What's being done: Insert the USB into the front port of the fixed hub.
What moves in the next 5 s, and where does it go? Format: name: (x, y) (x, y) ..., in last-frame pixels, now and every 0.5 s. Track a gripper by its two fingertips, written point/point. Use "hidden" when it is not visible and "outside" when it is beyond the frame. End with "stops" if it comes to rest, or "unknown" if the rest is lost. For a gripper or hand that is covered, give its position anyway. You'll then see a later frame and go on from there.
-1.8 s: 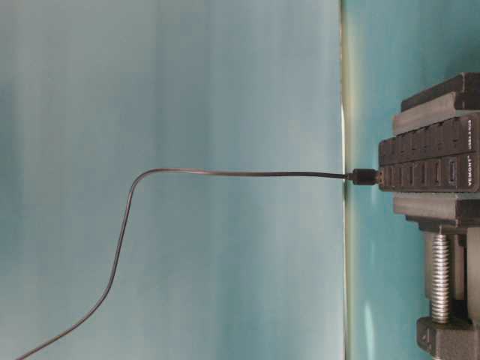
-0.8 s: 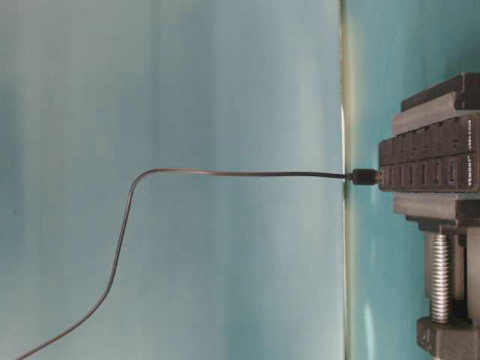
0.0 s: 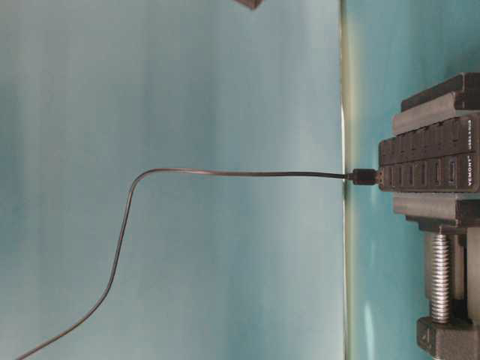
black USB plug: (365, 177) (365, 177) (365, 177) (365, 177) (365, 177) (365, 177) (365, 177) (365, 178) (365, 178) (364, 177) (345, 176)
robot's right gripper: (259, 1)/(259, 1) (294, 48)/(294, 48) (324, 112)/(324, 112) (327, 142)/(327, 142) (334, 158)/(333, 158) (352, 168)/(330, 166) (362, 184)/(331, 179) (360, 192)/(332, 186) (350, 191)/(343, 189) (350, 191)/(346, 190) (324, 182)/(321, 181)

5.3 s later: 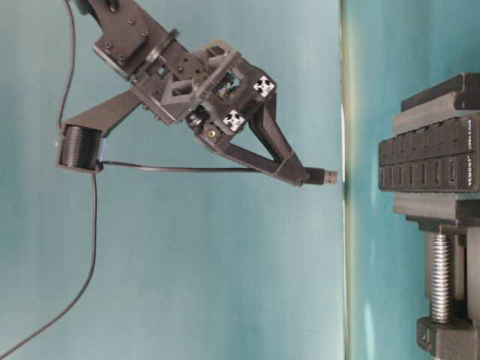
black USB plug: (317, 176) (315, 175) (317, 176) (325, 178) (349, 185) (370, 185) (395, 180) (409, 173) (420, 170) (425, 170) (427, 171)
robot's right gripper: (297, 184)/(295, 183) (295, 180)/(292, 179) (295, 185)/(292, 184) (301, 187)/(298, 187) (323, 196)/(320, 195) (344, 196)/(341, 196) (368, 194)/(364, 194) (386, 183)/(381, 184) (397, 183)/(393, 183) (401, 184)/(397, 184) (406, 186)/(401, 186)

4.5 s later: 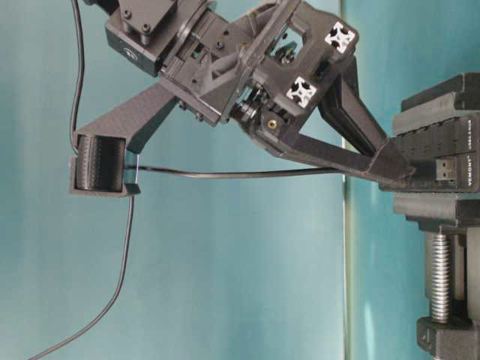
black USB plug: (425, 170) (427, 171) (430, 172) (434, 173) (440, 172) stops
robot's right gripper: (401, 184)/(396, 184) (405, 186)/(401, 186) (409, 183)/(404, 184) (418, 182)/(414, 182) (426, 177)/(421, 177) (439, 173)/(434, 173) (440, 173)/(435, 172) (449, 173)/(432, 172) outside/(433, 158) (458, 159)/(412, 159) (393, 115)/(360, 124)

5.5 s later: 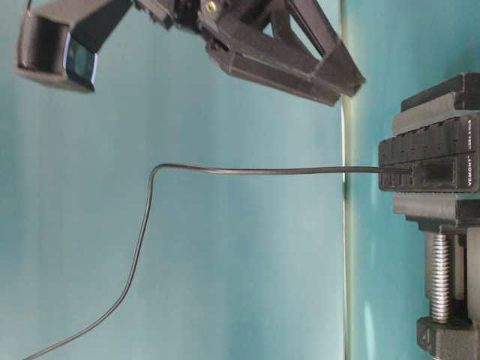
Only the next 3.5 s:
robot's right gripper: (359, 85)/(334, 101) (333, 60)/(315, 83) (319, 46)/(305, 74) (324, 42)/(309, 71) (328, 40)/(312, 69) (327, 40)/(311, 69) (327, 41)/(311, 70) (326, 44)/(311, 73)

